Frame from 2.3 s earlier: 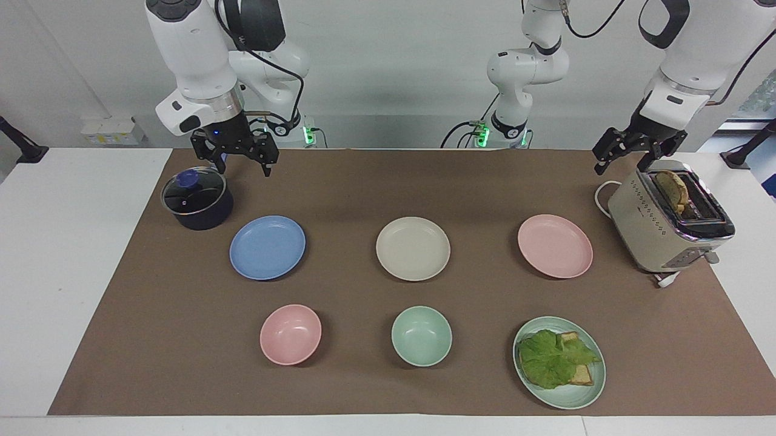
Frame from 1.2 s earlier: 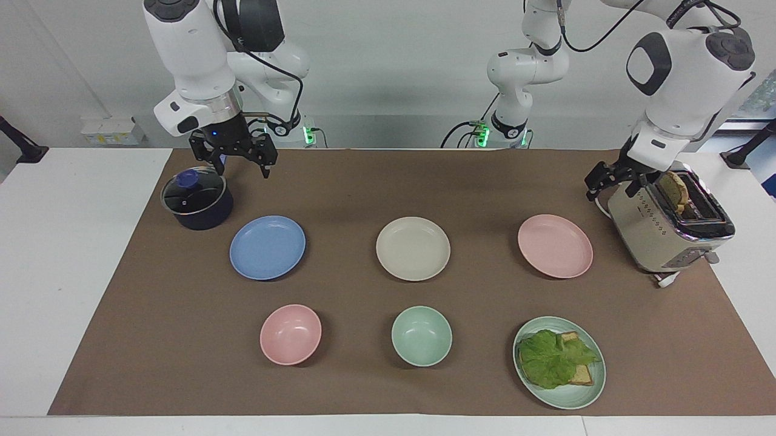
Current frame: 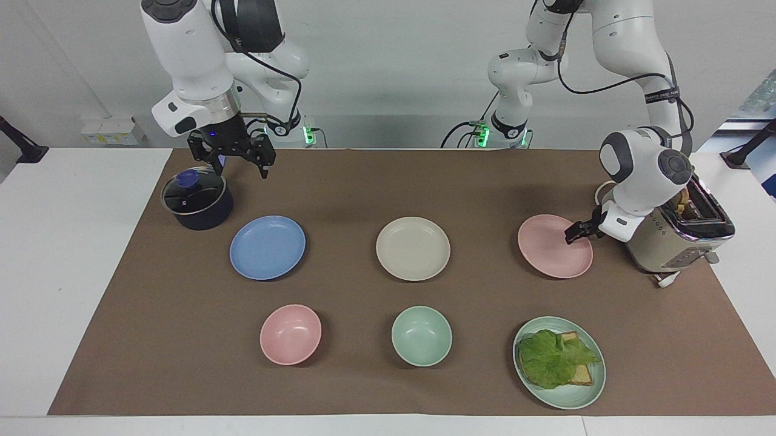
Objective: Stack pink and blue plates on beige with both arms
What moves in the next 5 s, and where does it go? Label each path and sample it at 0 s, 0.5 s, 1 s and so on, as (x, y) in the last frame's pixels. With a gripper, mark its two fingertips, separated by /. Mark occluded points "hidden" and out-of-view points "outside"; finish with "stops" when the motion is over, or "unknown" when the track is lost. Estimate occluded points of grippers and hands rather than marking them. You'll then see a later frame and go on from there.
pink plate: (554, 246) (554, 246) (549, 242) (551, 235) (509, 230) (458, 228) (420, 235) (412, 247) stops
robot's left gripper: (570, 242)/(598, 236) (569, 237)/(589, 232) (577, 233)/(580, 233) (587, 222)/(588, 222) (550, 221)/(552, 221) (490, 215)/(492, 215) (447, 225)/(448, 224) (437, 232)/(457, 228) (488, 244)/(517, 239) (554, 239)/(587, 237) (590, 216)/(628, 215)
robot's right gripper: (221, 172)/(263, 175) (218, 173)/(260, 176) (218, 173)/(260, 176) (218, 173)/(260, 176) (218, 173)/(260, 176) (216, 173)/(258, 176) (213, 174)/(255, 176) (213, 174)/(255, 176) (212, 180)/(254, 182) (216, 222)/(252, 220) (217, 247)/(250, 244)

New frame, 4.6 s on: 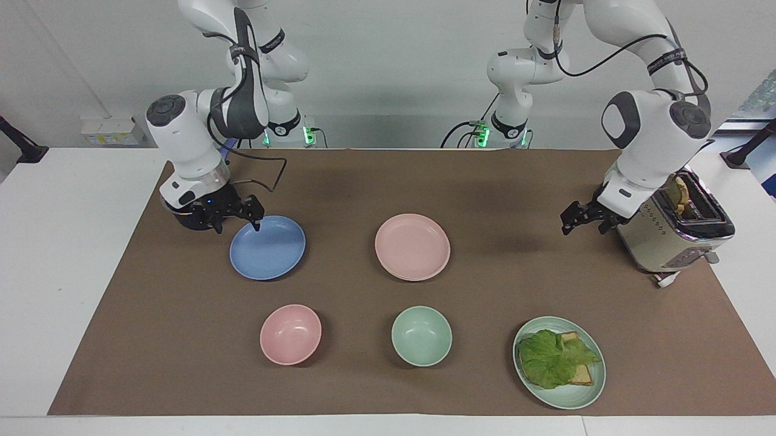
blue plate: (267, 247) (267, 247) (267, 247) (271, 247) (274, 248) (323, 240) (379, 232) (417, 238) (415, 241) stops
robot's left gripper: (568, 232)/(602, 230) (594, 212)/(634, 210) (607, 189)/(648, 188) stops
robot's right gripper: (222, 232)/(256, 229) (218, 249)/(250, 246) (221, 253)/(250, 248) (234, 253)/(241, 252) (237, 252)/(238, 251) (273, 244)/(274, 243) (350, 234)/(352, 234) (379, 241)/(380, 241) (377, 244)/(379, 244) (369, 244)/(378, 242) (359, 244)/(385, 240)

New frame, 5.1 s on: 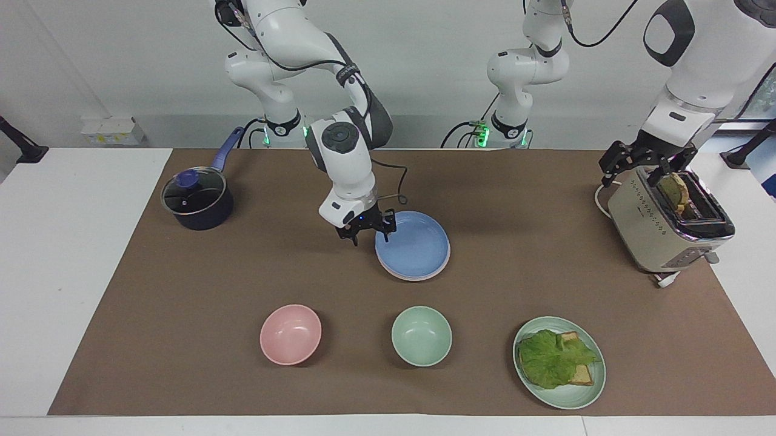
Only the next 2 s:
robot's right gripper: (356, 244)/(384, 240) (289, 237)/(324, 238) (245, 204)/(282, 207) (210, 170)/(252, 175) (200, 162)/(243, 166)

